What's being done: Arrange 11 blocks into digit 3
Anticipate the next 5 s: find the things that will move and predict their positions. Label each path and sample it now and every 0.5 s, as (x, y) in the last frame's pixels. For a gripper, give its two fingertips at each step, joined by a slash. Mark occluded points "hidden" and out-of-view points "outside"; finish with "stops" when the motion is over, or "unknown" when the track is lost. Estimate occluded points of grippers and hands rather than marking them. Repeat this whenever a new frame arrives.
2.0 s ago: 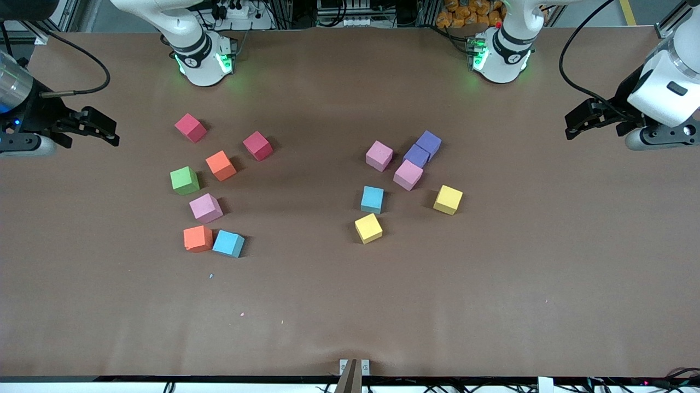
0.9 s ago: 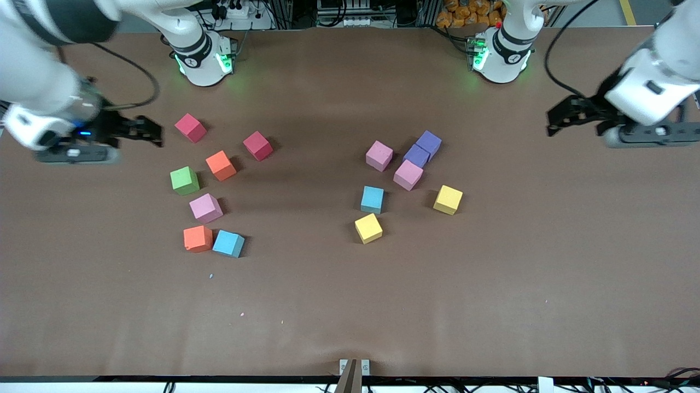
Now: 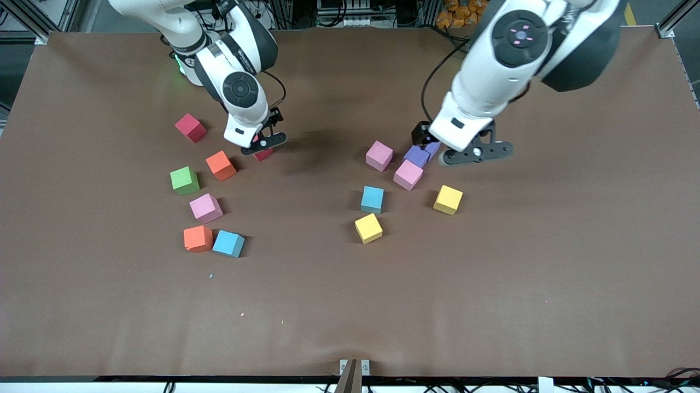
crimson block: (258, 145) (258, 145) (258, 145) (258, 145) (258, 145) (258, 145) (268, 142) (289, 138) (313, 135) (333, 132) (337, 132)
robot's left gripper: (423, 148)/(461, 142) (415, 144)/(452, 137) (412, 141)/(448, 134) (399, 141)/(433, 133) (384, 146)/(415, 137) (381, 149)/(409, 138) (375, 152)/(399, 139) (369, 152)/(391, 137) (369, 153)/(389, 137) stops
robot's right gripper: (244, 134)/(271, 124) (246, 139)/(270, 125) (242, 144)/(265, 129) (244, 147)/(265, 132) (244, 150)/(265, 134) (247, 150)/(263, 136) (251, 144)/(264, 135) (274, 129)/(289, 124) (301, 122)/(316, 119) (319, 122)/(334, 122) (323, 122)/(338, 122)

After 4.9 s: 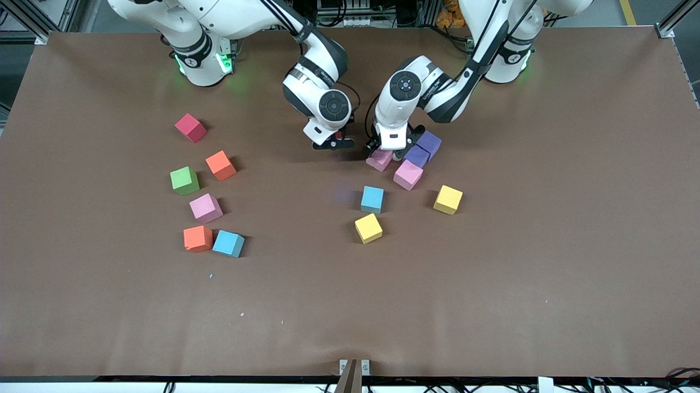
pink block: (380, 157) (378, 156) (380, 155) (381, 155) (383, 156) (384, 155) (385, 155) (385, 153) (384, 152) (375, 148) (366, 144)
robot's left gripper: (369, 155)/(385, 136) (365, 154)/(382, 135) (368, 154)/(384, 135) (368, 155)/(385, 136) (369, 159)/(385, 140) (369, 159)/(385, 140) (375, 157)/(392, 138) (378, 154)/(390, 141) (379, 154)/(387, 142) (371, 157)/(372, 142) (363, 152)/(361, 138)
robot's right gripper: (323, 122)/(338, 122) (322, 123)/(337, 124) (321, 125)/(336, 125) (321, 129)/(336, 130) (324, 132)/(339, 132) (324, 131)/(342, 131) (313, 131)/(341, 133) (277, 144)/(307, 150) (224, 159)/(255, 162) (209, 161)/(238, 156) (205, 168)/(232, 159)

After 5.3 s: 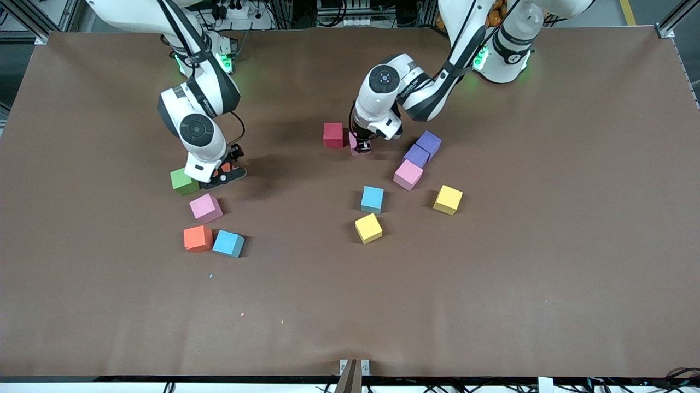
pink block: (360, 142) (353, 133) (353, 133) (352, 136) (351, 135) stops
orange block: (221, 166) (221, 166) (221, 165) hidden (266, 158) (278, 152) (282, 147) (286, 144) (291, 141) (298, 138) (304, 135)
robot's left gripper: (358, 150)/(356, 136) (353, 140)/(350, 126) (352, 142)/(350, 128) (350, 145)/(349, 131) (348, 142)/(347, 128) (347, 140)/(346, 126) (347, 140)/(346, 126) (350, 139)/(349, 117) (350, 140)/(348, 116) (355, 140)/(352, 115) (370, 148)/(368, 121)
robot's right gripper: (206, 169)/(233, 159) (203, 172)/(228, 160) (208, 170)/(224, 163) (233, 167)/(246, 157) (259, 161)/(268, 149) (272, 156)/(278, 143) (278, 152)/(282, 139) (283, 151)/(286, 138) (289, 148)/(291, 135) (297, 143)/(298, 130) (302, 142)/(302, 129)

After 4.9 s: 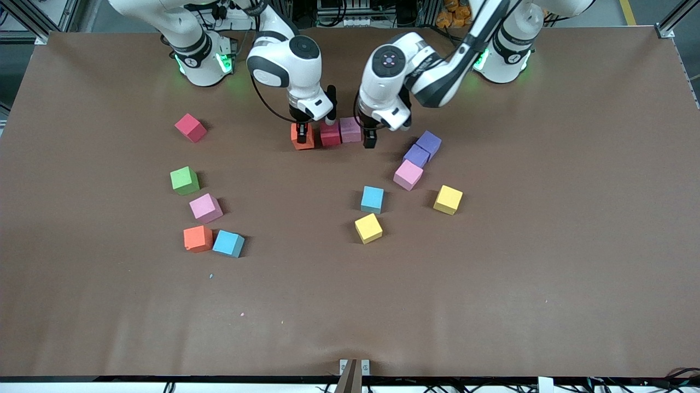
pink block: (408, 175) (408, 175) (408, 175) (408, 176) (407, 177) (407, 177) (405, 178) (403, 179) (402, 179) (399, 180) (394, 185)
robot's left gripper: (368, 145)/(365, 118) (389, 163)/(386, 136) (422, 181)/(411, 154) (419, 186)/(403, 162) (420, 187)/(405, 164) (417, 187)/(404, 164) (422, 196)/(406, 173) (415, 191)/(400, 168) (411, 188)/(396, 165) (406, 186)/(399, 169) (400, 190)/(393, 173)
robot's right gripper: (301, 143)/(302, 130) (305, 142)/(305, 129) (309, 138)/(310, 124) (309, 137)/(310, 124) (310, 139)/(310, 125) (310, 139)/(310, 126) (309, 143)/(309, 123) (304, 149)/(306, 125) (297, 147)/(303, 122) (266, 161)/(277, 135) (191, 194)/(215, 171)

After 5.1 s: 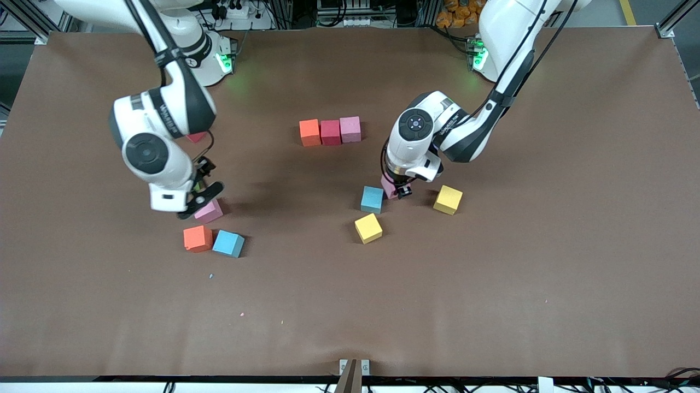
pink block: (393, 186) (370, 190) (348, 192) (330, 186) (320, 179) (319, 175) (317, 168) (315, 158) (314, 157) (313, 154) (325, 160)
robot's left gripper: (398, 193)/(391, 176) (377, 199)/(368, 182) (353, 199)/(345, 182) (330, 196)/(331, 178) (313, 182)/(325, 168) (310, 176)/(328, 169) (311, 170)/(330, 169) (302, 160)/(320, 160) (303, 157)/(321, 158) (304, 152)/(322, 152) (313, 158)/(330, 157)
robot's right gripper: (180, 195)/(207, 174) (171, 203)/(200, 190) (180, 209)/(208, 198) (184, 210)/(212, 199) (186, 210)/(213, 199) (189, 212)/(214, 202) (193, 213)/(214, 204) (196, 212)/(213, 205) (195, 212)/(213, 206) (196, 203)/(214, 197) (196, 198)/(214, 192)

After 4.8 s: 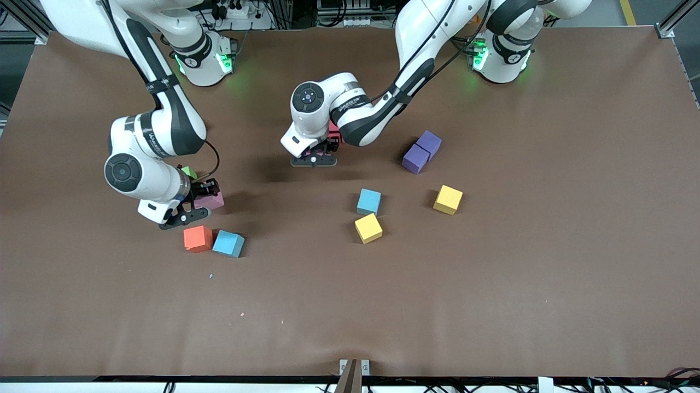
pink block: (314, 153) (345, 174) (370, 188) (391, 197) (397, 199) (399, 201) (402, 201) stops
pink block: (209, 200) (224, 196) (260, 183) (298, 167) (311, 161) (315, 156) stops
robot's left gripper: (308, 153)/(326, 153) (328, 175)/(346, 172) (360, 192)/(378, 184) (374, 203)/(392, 194) (376, 206)/(394, 196) (379, 207)/(396, 197) (381, 209)/(399, 199) stops
robot's right gripper: (196, 199)/(214, 193) (204, 195)/(222, 191) (248, 179)/(267, 178) (288, 162)/(306, 163) (301, 158)/(318, 157) (302, 152)/(319, 151) (303, 151)/(320, 150) (303, 150)/(320, 149) (301, 150)/(321, 150) (293, 154)/(321, 154) (274, 163)/(303, 165)

